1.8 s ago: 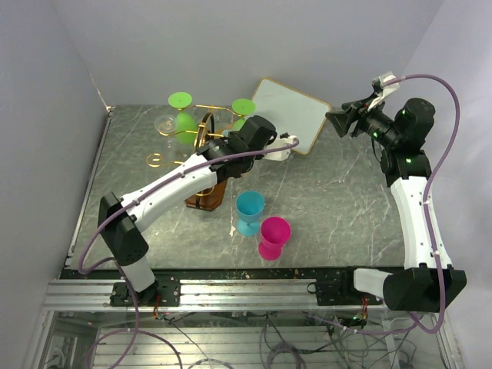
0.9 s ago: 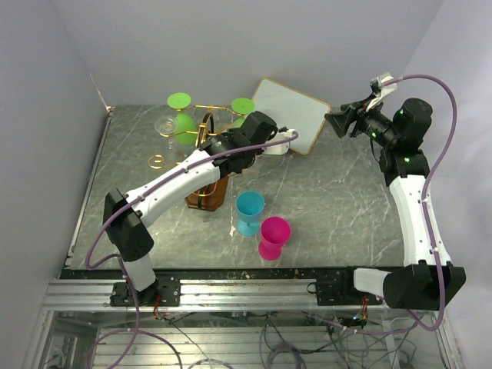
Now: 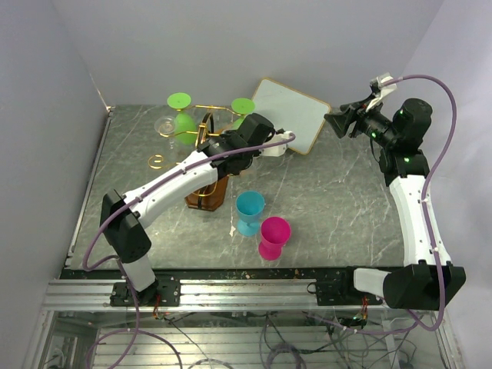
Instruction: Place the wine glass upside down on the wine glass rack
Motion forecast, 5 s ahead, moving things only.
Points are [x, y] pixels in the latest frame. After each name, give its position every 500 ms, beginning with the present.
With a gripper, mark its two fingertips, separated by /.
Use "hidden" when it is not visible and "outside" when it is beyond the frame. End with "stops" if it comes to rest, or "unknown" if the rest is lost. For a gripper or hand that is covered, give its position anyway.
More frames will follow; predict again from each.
pink wine glass: [274, 237] [274, 237] [274, 237] [274, 237] [274, 237] [274, 237] [274, 237] [276, 239] [287, 229] [309, 187] [298, 106]
robot's left gripper: [233, 134]/[233, 134] [233, 132]/[233, 136] [232, 131]/[232, 136] [228, 129]/[230, 136] [222, 130]/[228, 144] [181, 120]/[201, 145] [158, 113]/[183, 136] [155, 112]/[180, 135] [157, 111]/[181, 133] [166, 108]/[191, 129] [195, 105]/[218, 120]
robot's right gripper: [326, 114]/[340, 106] [326, 115]/[340, 106] [326, 115]/[340, 107] [325, 115]/[339, 107] [326, 119]/[340, 109] [282, 183]/[286, 165] [277, 224]/[277, 208] [278, 228]/[279, 218] [282, 219]/[282, 218] [319, 167]/[320, 166] [317, 94]/[318, 93]

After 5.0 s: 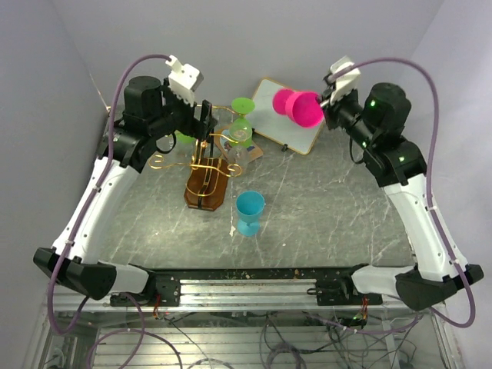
pink wine glass: [299, 107] [270, 91] [267, 98] [266, 99] [262, 102] [237, 97] [184, 100] [159, 125] [138, 152] [149, 168] [164, 174]
robot's left gripper: [194, 106]/[216, 121] [221, 99]/[237, 106] [226, 104]/[237, 107] [234, 105]/[234, 105] [229, 105]/[229, 105] [203, 95]/[203, 95] [142, 89]/[142, 89] [76, 114]/[76, 114] [102, 134]/[102, 134] [133, 143]/[133, 143] [155, 147]/[155, 147]
robot's right gripper: [317, 98]/[319, 97] [294, 80]/[295, 79] [293, 87]/[294, 86] [293, 89]/[293, 88] [290, 93]/[294, 88] [293, 100]/[309, 85] [297, 139]/[312, 123] [301, 152]/[317, 137] [304, 154]/[320, 139] stops

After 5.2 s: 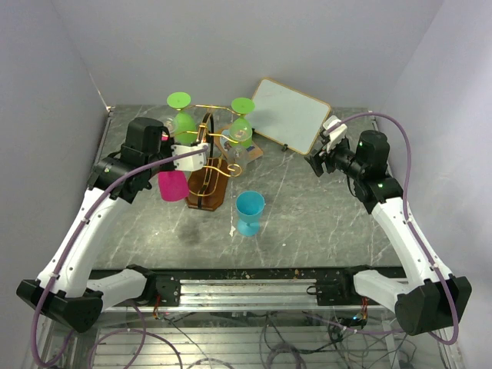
pink wine glass: [171, 176] [172, 179] [170, 184] [166, 186] [163, 187] [163, 187] [161, 184] [163, 182] [166, 184] [164, 184] [163, 180]
robot's left gripper: [158, 147]/[158, 147] [160, 151]/[160, 151] [158, 156]/[158, 156] [151, 156]/[151, 156] [148, 158]/[148, 158] [149, 158]/[149, 158] [144, 155]/[144, 155] [149, 153]/[149, 153] [154, 156]/[154, 157] [154, 158]/[154, 163] [152, 157]/[153, 169]

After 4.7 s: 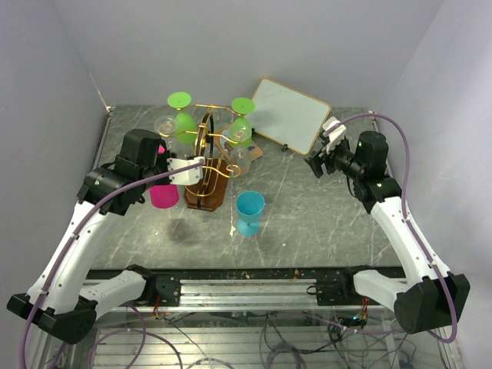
blue wine glass: [249, 211] [249, 211] [249, 211] [249, 211] [250, 211] [257, 212] [277, 189] [306, 134] [307, 108] [291, 100] [279, 95]
robot's left gripper: [152, 157]/[153, 164] [153, 157]/[156, 173] [157, 150]/[168, 179] [132, 120]/[161, 141] [125, 116]/[156, 135] [128, 116]/[159, 135] [133, 106]/[164, 125] [157, 90]/[186, 106] [193, 92]/[213, 99] [233, 96]/[246, 102] [242, 96]/[247, 98]
robot's right gripper: [305, 158]/[321, 142] [305, 158]/[322, 142] [295, 169]/[307, 151] [258, 188]/[265, 170] [255, 199]/[261, 183] [264, 200]/[267, 193] [282, 181]/[283, 180] [329, 137]/[330, 136] [334, 77]/[335, 76] [308, 80]/[309, 80] [304, 83]/[305, 82]

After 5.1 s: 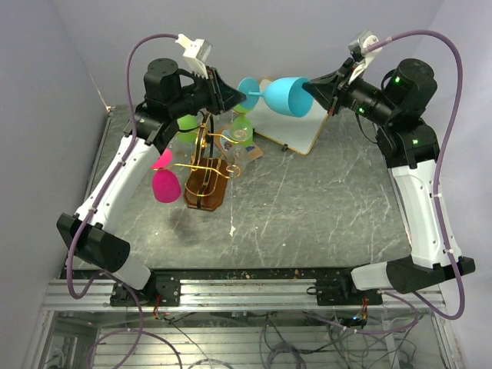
blue wine glass: [279, 96] [278, 106] [257, 105] [265, 150] [257, 181] [245, 184] [236, 180] [229, 182] [223, 187] [222, 193] [229, 195]
robot's left gripper: [245, 97]/[246, 97] [245, 103]/[245, 103] [222, 94]/[222, 94] [241, 125]/[241, 125] [248, 153]/[248, 153] [242, 157]/[242, 157] [232, 152]/[232, 152] [223, 152]/[223, 152] [219, 159]/[219, 159] [221, 165]/[221, 165] [229, 165]/[229, 165]
robot's right gripper: [304, 84]/[305, 83] [300, 98]/[305, 93] [319, 106]/[338, 90] [328, 126]/[348, 113] [319, 163]/[338, 150] [323, 161]/[342, 149] stops

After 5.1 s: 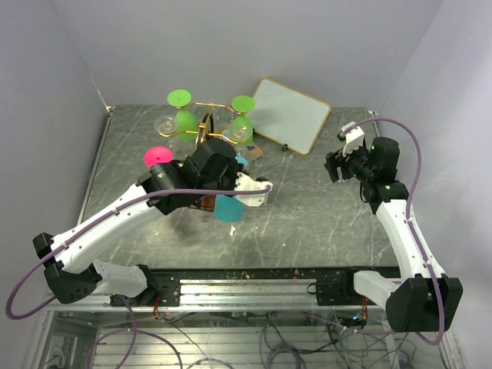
blue wine glass: [231, 195] [231, 194] [231, 193] [230, 193] [229, 188] stops
robot's left gripper: [231, 166]/[231, 166] [235, 163]/[235, 163] [231, 163]/[231, 163] [230, 164]/[230, 167] [226, 165]/[225, 170] [215, 158]/[213, 168] [192, 141]/[195, 160] [132, 120]/[154, 142] [82, 139]/[117, 139] [80, 143]/[114, 136] [84, 142]/[120, 138]
robot's right gripper: [325, 164]/[344, 152] [325, 164]/[344, 152] [325, 164]/[343, 153] [325, 164]/[343, 153] [325, 164]/[343, 153] [325, 164]/[344, 153] [326, 164]/[345, 153] [332, 158]/[353, 146] [351, 140]/[383, 134] [348, 145]/[381, 141] [341, 159]/[372, 150]

